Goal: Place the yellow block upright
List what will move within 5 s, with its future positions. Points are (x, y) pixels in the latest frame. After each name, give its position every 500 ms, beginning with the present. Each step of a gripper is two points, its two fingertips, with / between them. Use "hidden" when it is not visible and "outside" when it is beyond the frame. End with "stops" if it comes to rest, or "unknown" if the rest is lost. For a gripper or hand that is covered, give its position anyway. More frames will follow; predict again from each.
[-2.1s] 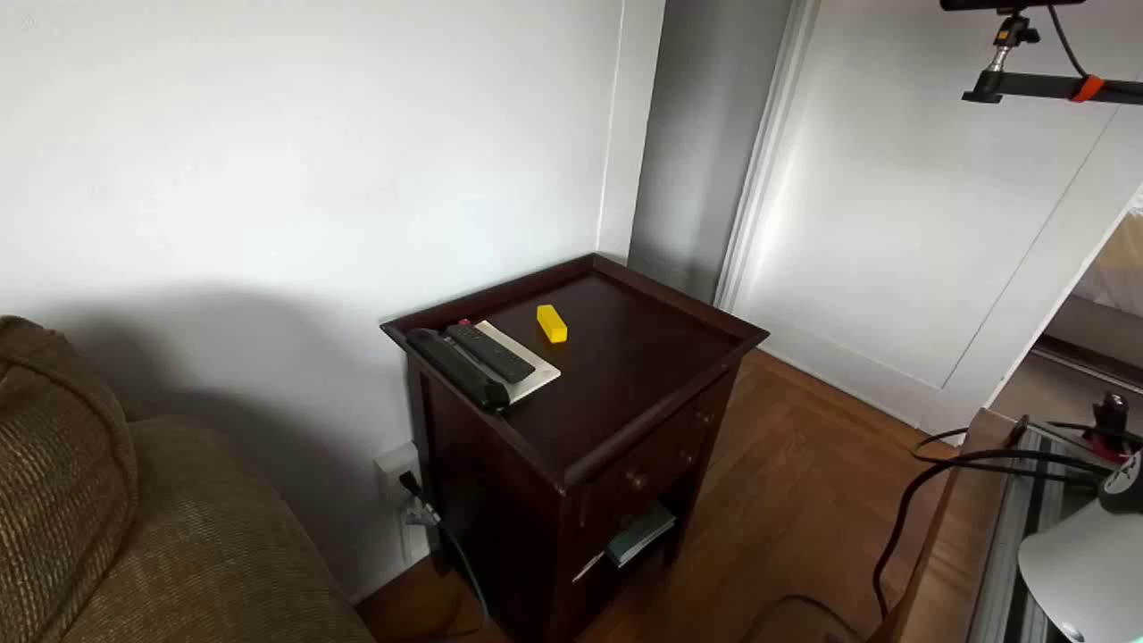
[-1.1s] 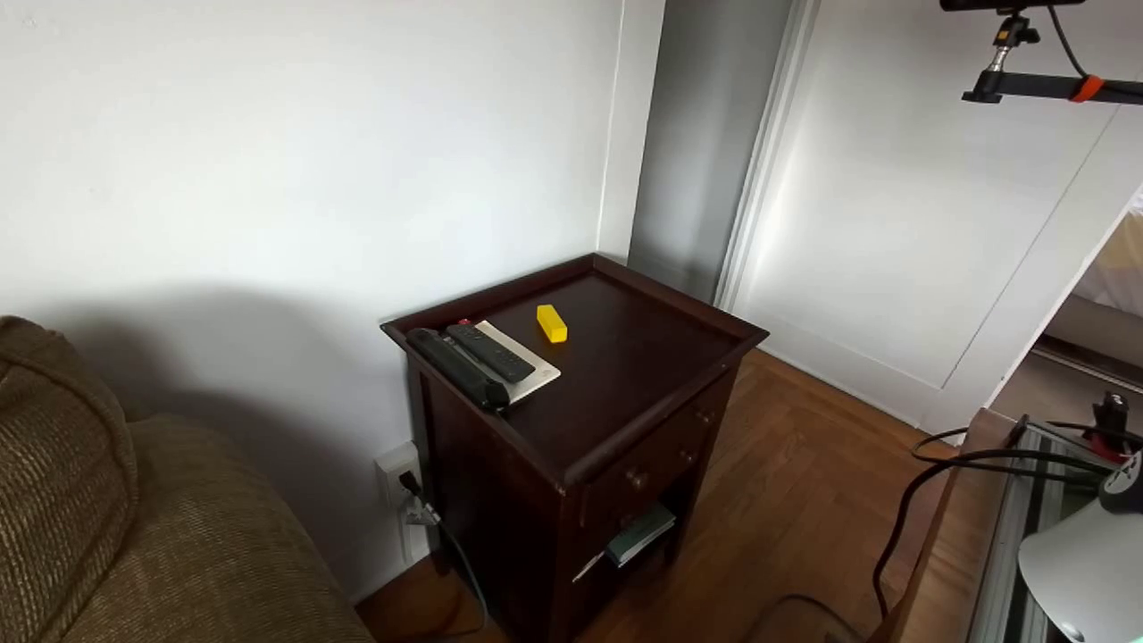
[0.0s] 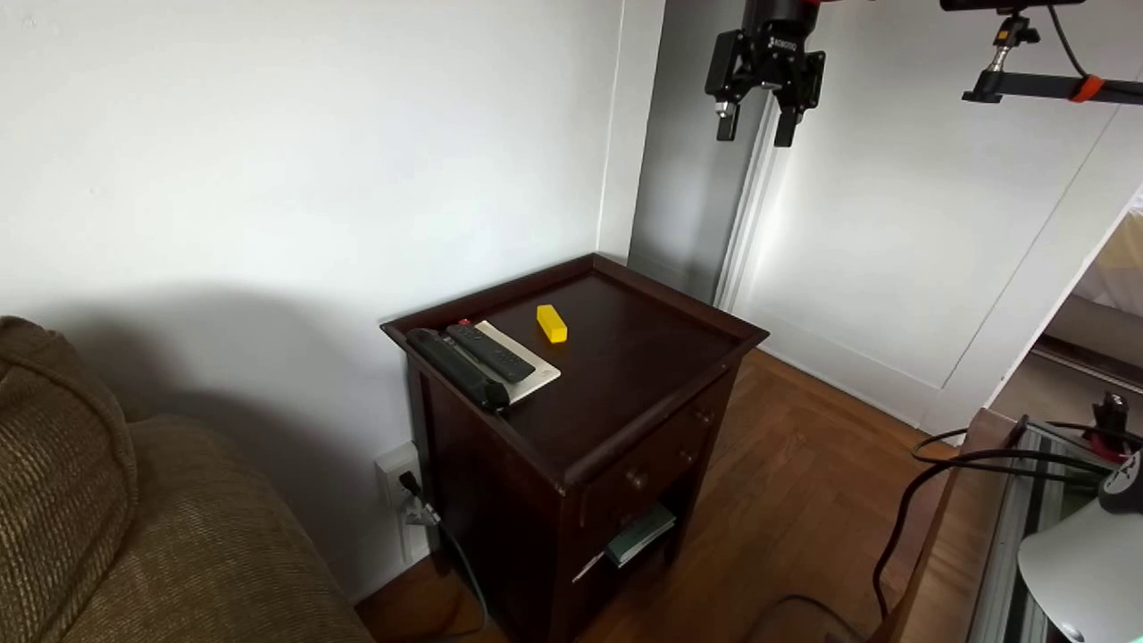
gripper: (782, 146)/(730, 142) (780, 143)/(727, 139) (780, 143)/(727, 139) (763, 155)/(708, 147) (700, 208)/(647, 201) (651, 241)/(600, 235) (621, 266)/(572, 262) (608, 282)/(561, 279) (592, 297)/(546, 295) (578, 307)/(534, 307) (567, 315)/(541, 315)

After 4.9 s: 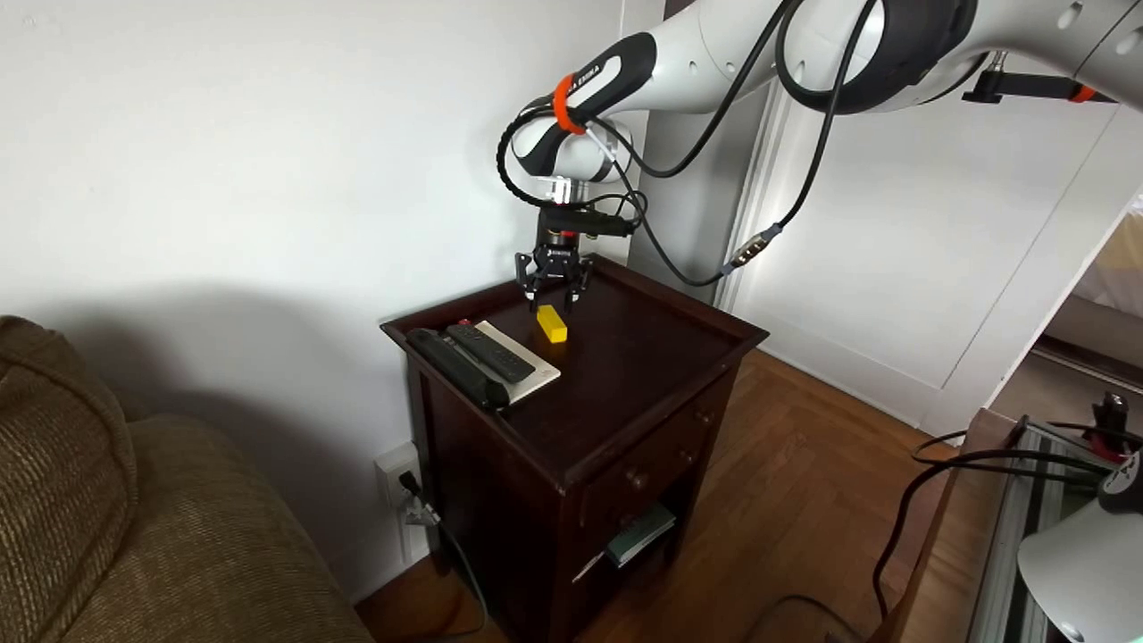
yellow block: (552, 323) (556, 323) (557, 313) (550, 296) (555, 288) (564, 287) (572, 283) stops
gripper: (570, 312)/(537, 312) (564, 318)/(549, 318) (570, 311)/(554, 310) (563, 291)/(548, 289) (565, 280)/(550, 279) (577, 278)/(562, 277) (587, 274)/(571, 273) (588, 270)/(573, 270) stops

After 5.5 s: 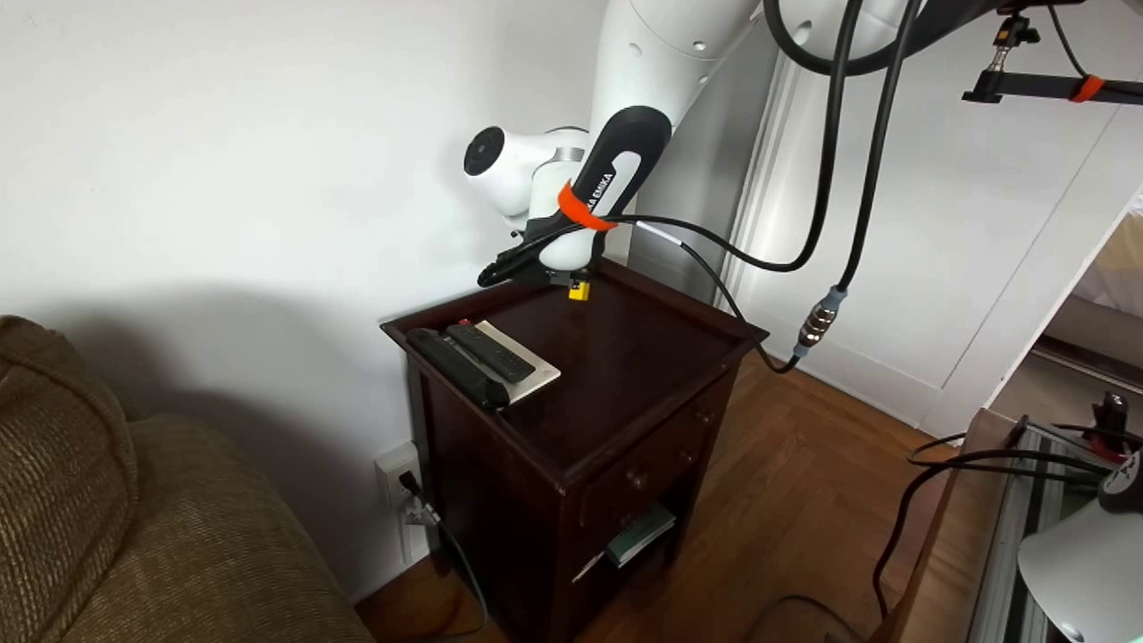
yellow block: (580, 277) (592, 278) (604, 279) stops
gripper: (591, 265)/(578, 264) (605, 265)/(591, 264) (613, 265)/(601, 263) (613, 267)/(600, 265) (614, 264)/(601, 262) (618, 266)/(606, 264) (618, 264)/(606, 262) (619, 264)/(607, 262) (624, 266)/(601, 261) (626, 262)/(590, 255) (627, 244)/(591, 237)

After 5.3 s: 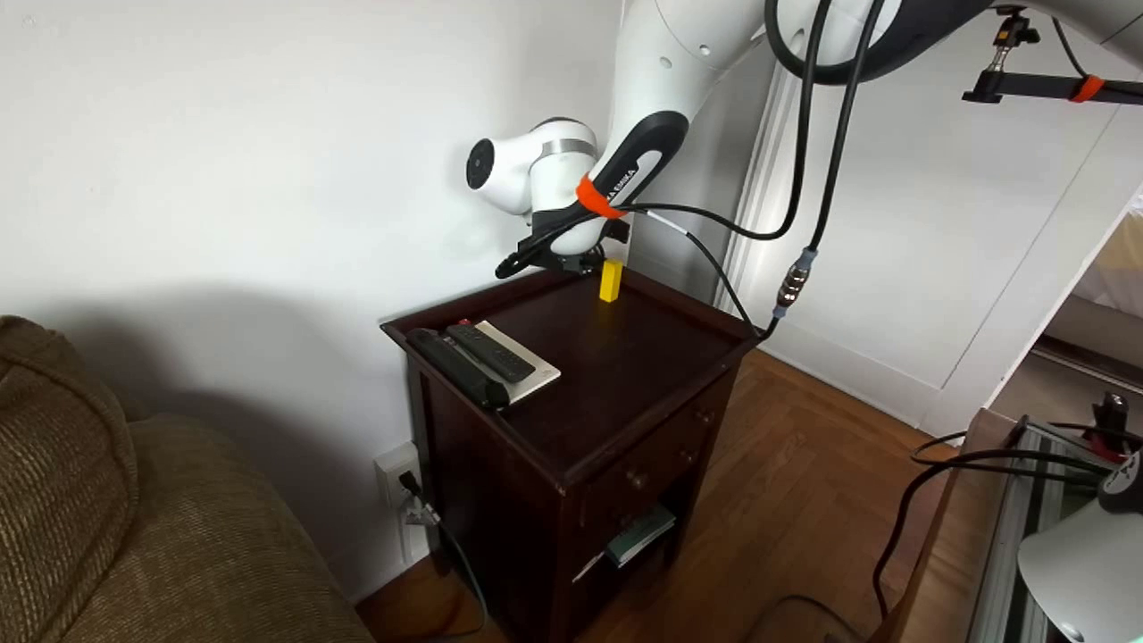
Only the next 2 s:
gripper: (625, 234)/(588, 230) (624, 223)/(585, 225) (624, 219)/(583, 224) (637, 220)/(595, 222) (654, 209)/(611, 211)

